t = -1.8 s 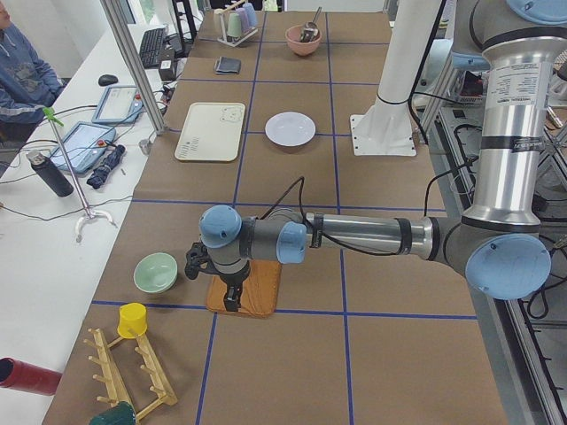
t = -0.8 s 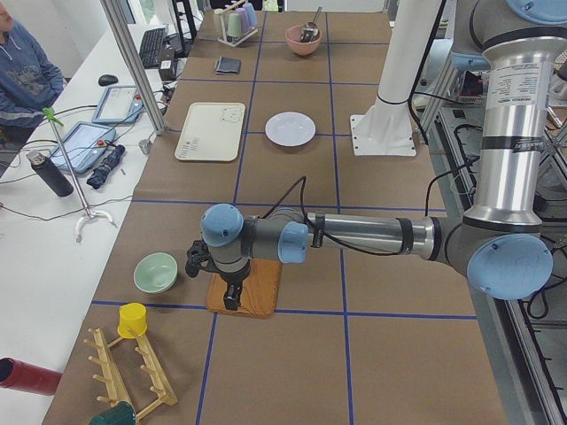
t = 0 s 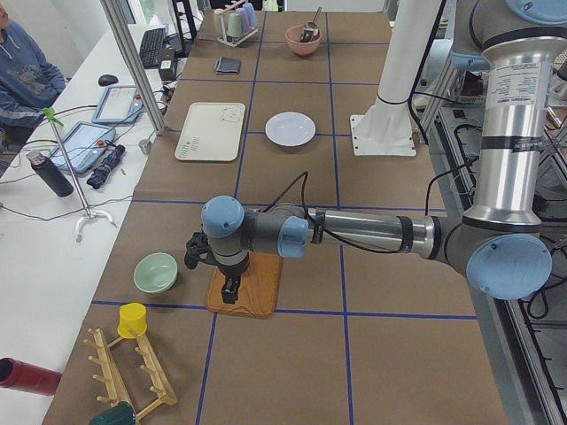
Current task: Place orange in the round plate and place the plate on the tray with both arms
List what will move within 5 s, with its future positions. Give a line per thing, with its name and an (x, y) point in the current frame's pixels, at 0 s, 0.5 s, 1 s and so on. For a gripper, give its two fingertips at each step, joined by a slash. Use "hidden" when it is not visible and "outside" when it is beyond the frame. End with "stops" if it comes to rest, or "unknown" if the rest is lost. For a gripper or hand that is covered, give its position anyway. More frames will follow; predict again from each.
orange: hidden hidden hidden (237, 255) (237, 255) (237, 255) (237, 255) (237, 255) (237, 255) (237, 255) (238, 238)
robot's left gripper: (234, 297)/(243, 267) (235, 291)/(245, 262) (236, 290)/(245, 261) (234, 285)/(244, 257) (232, 266)/(240, 240) (234, 257)/(239, 233) (230, 260)/(235, 237) (231, 261)/(237, 238) (232, 267)/(238, 245) (236, 266)/(241, 245) (237, 264)/(241, 246)

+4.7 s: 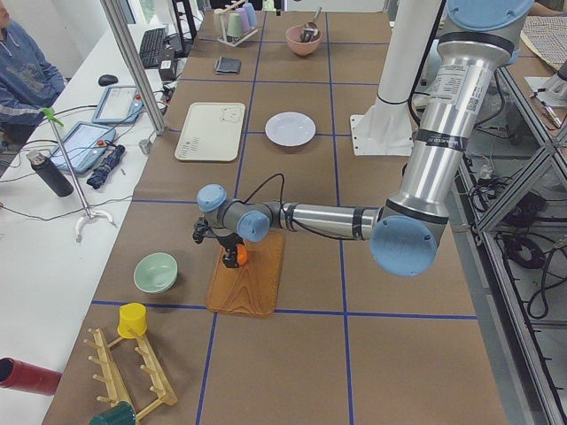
orange: (237, 255) (239, 229) (241, 203) (256, 164) (274, 133) (280, 127) (283, 127) (286, 127) stops
robot's left gripper: (237, 266)/(242, 246) (234, 255)/(238, 238) (243, 206)/(243, 190) (268, 159)/(264, 145) (278, 141)/(274, 130) (286, 135)/(282, 124) (293, 135)/(288, 125) (293, 134)/(289, 124) (293, 134)/(289, 124) (293, 134)/(289, 123) (292, 129)/(287, 116)

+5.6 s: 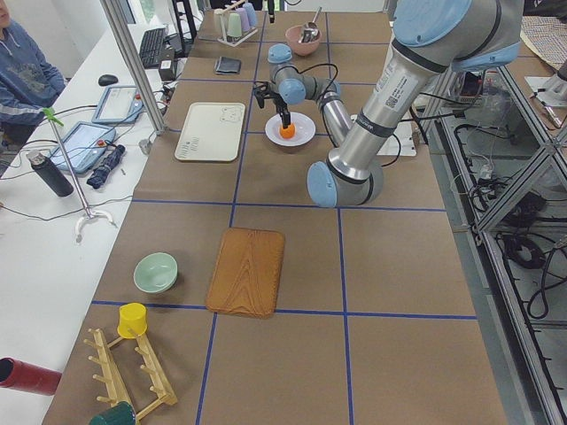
orange: (287, 130) (287, 130) (287, 130) (287, 130) (287, 130) (287, 130) (287, 130) (286, 131) (283, 133) (277, 133) (268, 130)
white round plate: (290, 129) (290, 129) (290, 129) (290, 129) (290, 129) (290, 129) (290, 129) (289, 130) (286, 131) (281, 131) (273, 128)
robot's left gripper: (284, 129)/(278, 114) (275, 134)/(269, 119) (269, 139)/(263, 123) (267, 140)/(260, 125) stops
robot's right gripper: (271, 24)/(272, 21) (269, 49)/(272, 46) (278, 74)/(282, 74) (285, 87)/(291, 91) (289, 94)/(295, 101) (290, 104)/(296, 110) (292, 108)/(298, 113) (292, 112)/(298, 117) (293, 115)/(295, 118) (291, 112)/(291, 112) (286, 106)/(287, 106)

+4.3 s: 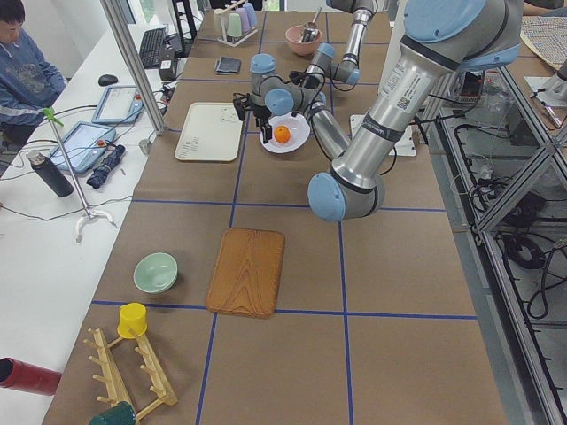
orange: (282, 135) (272, 132) (263, 129) (254, 126) (233, 125) (213, 124) (203, 123) stops
white round plate: (285, 132) (277, 129) (269, 127) (261, 124) (240, 123) (220, 123) (210, 123) stops
robot's left gripper: (266, 143)/(259, 128) (266, 143)/(259, 127) (266, 142)/(259, 126) (274, 141)/(267, 124) (276, 140)/(269, 122) (276, 140)/(269, 122) (275, 140)/(268, 122) (275, 139)/(268, 121) (275, 141)/(268, 123) (268, 149)/(264, 131) (253, 168)/(254, 150)
robot's right gripper: (293, 115)/(293, 115) (289, 108)/(289, 109) (282, 103)/(282, 104) (265, 111)/(265, 111) (239, 107)/(240, 108) (228, 111)/(228, 112) (226, 113)/(228, 115) (228, 107)/(238, 118) (244, 101)/(255, 112) (255, 100)/(264, 103) (249, 81)/(254, 78)

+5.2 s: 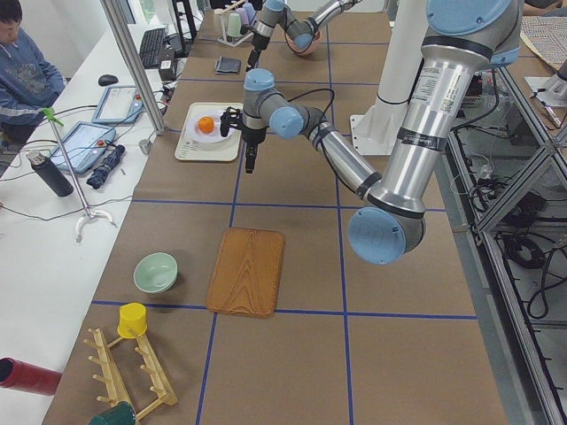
robot's left gripper: (248, 174)/(251, 156) (233, 194)/(242, 175) (221, 230)/(235, 209) (224, 249)/(236, 225) (231, 257)/(241, 231) (230, 270)/(237, 242) (235, 289)/(240, 258) (242, 289)/(246, 259) (241, 294)/(248, 264) (244, 302)/(252, 272) (242, 300)/(251, 270)
robot's right gripper: (247, 70)/(250, 65) (250, 44)/(249, 37) (255, 22)/(252, 15) (262, 13)/(257, 6) (264, 13)/(260, 5) (267, 14)/(263, 7) stops

